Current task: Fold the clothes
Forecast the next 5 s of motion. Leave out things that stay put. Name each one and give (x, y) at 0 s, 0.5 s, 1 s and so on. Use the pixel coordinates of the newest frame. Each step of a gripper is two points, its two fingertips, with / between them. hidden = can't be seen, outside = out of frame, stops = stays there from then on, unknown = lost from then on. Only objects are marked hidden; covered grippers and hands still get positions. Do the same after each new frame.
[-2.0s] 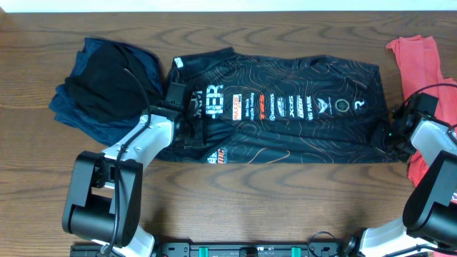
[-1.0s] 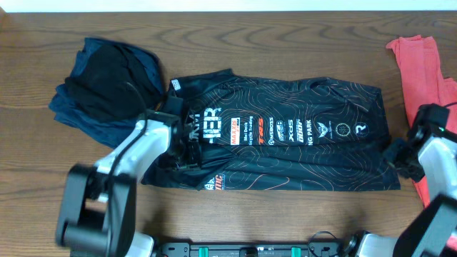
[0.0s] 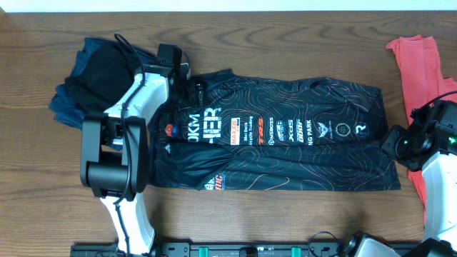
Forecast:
robot's left gripper: (179, 106)/(202, 102) (180, 98)/(202, 96) (185, 97)/(196, 96) (180, 96)/(191, 94) (182, 97)/(189, 96) (182, 98)/(188, 97) (183, 98)/(189, 98) (183, 95)/(188, 95) (183, 98)/(188, 97) (185, 96)/(186, 96) (181, 95)/(181, 95)
robot's right gripper: (382, 141)/(392, 147) (382, 142)/(391, 148) (382, 143)/(391, 149) (382, 143)/(391, 149) (382, 144)/(391, 149) (383, 144)/(391, 149) (383, 144)/(391, 149) (384, 145)/(392, 149) (384, 145)/(391, 150) (384, 145)/(391, 150) (397, 131)/(401, 134)

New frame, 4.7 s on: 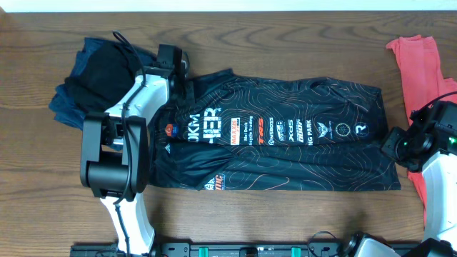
black patterned jersey: (273, 134) (273, 135) (273, 135) (273, 135) (273, 135) (273, 135) (273, 135) (273, 135) (272, 137) (272, 144) (271, 151)
robot's left gripper: (185, 101)/(185, 101) (181, 97)/(182, 97) (182, 101)/(182, 101) (182, 101)/(182, 101) (182, 101)/(182, 101) (182, 101)/(182, 101) (182, 101)/(182, 101) (182, 101)/(182, 101) (181, 103)/(182, 103) (160, 112)/(161, 112) (161, 129)/(162, 129)
robot's right gripper: (386, 146)/(390, 148) (400, 119)/(405, 122) (376, 92)/(386, 96) (360, 105)/(369, 108) (361, 106)/(367, 108) (362, 107)/(365, 108) (363, 107)/(367, 108) (365, 105)/(367, 106) (367, 107)/(367, 107) (402, 110)/(402, 110) (399, 131)/(399, 131)

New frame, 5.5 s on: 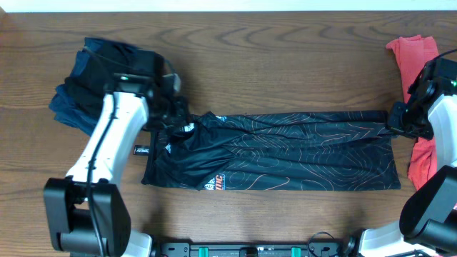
robot's left gripper: (177, 123)/(192, 121) (189, 130)/(201, 128) (192, 139)/(193, 139) (178, 151)/(179, 151) (172, 163)/(173, 163) (172, 166)/(172, 166) (172, 170)/(172, 170) (173, 175)/(173, 174) (165, 170)/(173, 169) (169, 152)/(178, 150) (169, 152)/(178, 150)
robot's right gripper: (399, 131)/(399, 131) (399, 131)/(399, 131) (399, 131)/(399, 131) (401, 143)/(401, 143) (407, 150)/(407, 150) (407, 150)/(407, 150) (401, 155)/(406, 157) (398, 154)/(402, 156) (394, 155)/(403, 159) (381, 154)/(399, 162) (373, 153)/(393, 162)

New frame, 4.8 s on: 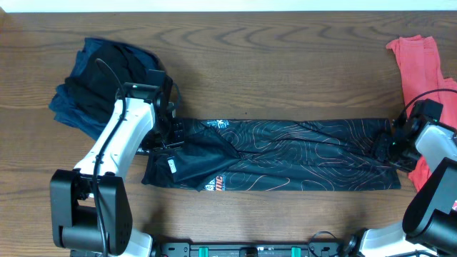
black patterned jersey: (271, 155) (271, 155) (273, 155) (276, 154) (279, 154) (268, 153) (262, 153) stops
robot's right gripper: (372, 155)/(393, 164) (373, 152)/(394, 160) (374, 149)/(389, 154) (386, 154)/(386, 154) (394, 137)/(394, 137) (333, 137)/(333, 137) (293, 139)/(295, 138) (288, 140)/(299, 137) (302, 144)/(315, 142) (305, 158)/(307, 158) (281, 170)/(283, 169)

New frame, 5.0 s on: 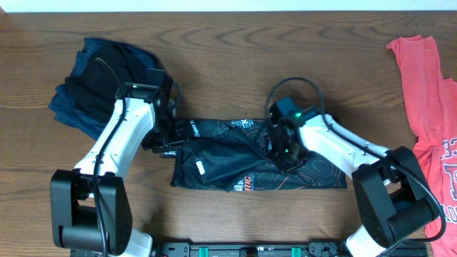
robot's right gripper: (281, 170)/(283, 169) (269, 180)/(275, 176) (272, 157)/(282, 152) (275, 152)/(276, 152) (276, 166)/(276, 166) (269, 169)/(273, 167) (282, 132)/(286, 131) (273, 131)/(276, 130) (265, 137)/(277, 134) (268, 138)/(270, 137) (266, 140)/(267, 139)

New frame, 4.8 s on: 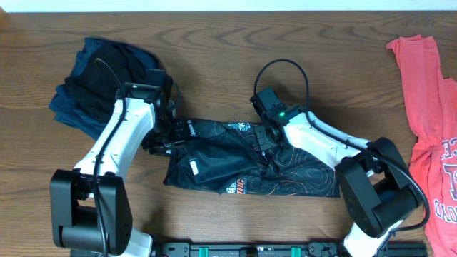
black patterned jersey: (251, 158) (251, 158) (251, 158) (251, 158) (238, 156) (222, 154) (211, 153) (235, 158) stops
robot's left gripper: (166, 151)/(182, 147) (166, 150)/(182, 147) (163, 148)/(188, 143) (169, 152)/(194, 150) (185, 157)/(192, 156) (168, 152)/(170, 152) (161, 136)/(163, 135) (234, 141)/(236, 141) (260, 161)/(263, 162) (261, 157)/(272, 161) (193, 121)/(209, 121)
robot's right gripper: (270, 139)/(270, 139) (254, 146)/(260, 143) (261, 132)/(275, 127) (283, 129)/(298, 126) (284, 130)/(299, 126) (299, 129)/(314, 127) (316, 132)/(331, 132) (315, 139)/(330, 139) (315, 141)/(329, 141) (314, 141)/(328, 141) (261, 135)/(273, 130)

